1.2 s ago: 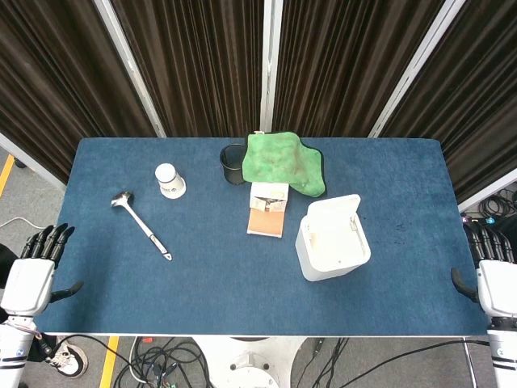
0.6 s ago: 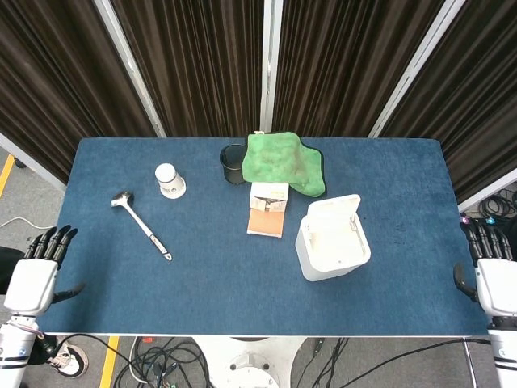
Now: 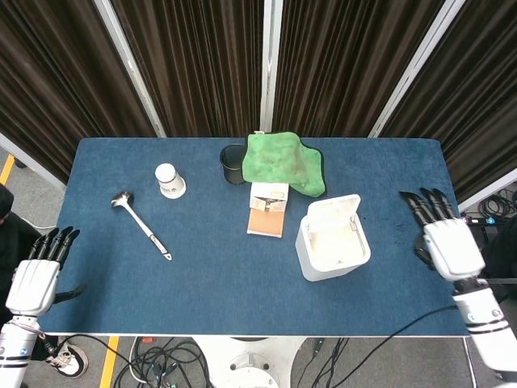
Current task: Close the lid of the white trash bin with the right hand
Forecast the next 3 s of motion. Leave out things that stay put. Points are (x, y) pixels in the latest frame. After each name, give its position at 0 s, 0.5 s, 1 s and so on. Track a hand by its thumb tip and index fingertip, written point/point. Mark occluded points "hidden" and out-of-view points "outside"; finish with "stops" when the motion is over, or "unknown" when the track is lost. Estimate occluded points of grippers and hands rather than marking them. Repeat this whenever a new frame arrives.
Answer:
white trash bin lid: (333, 212) (333, 212) (335, 215) (337, 228) (336, 239) stops
right robot hand: (418, 241)/(401, 192) (358, 219)/(332, 178) (340, 226)/(313, 190) (347, 249)/(318, 215) (356, 270)/(326, 236) (358, 271)/(329, 238) (398, 270)/(373, 229)

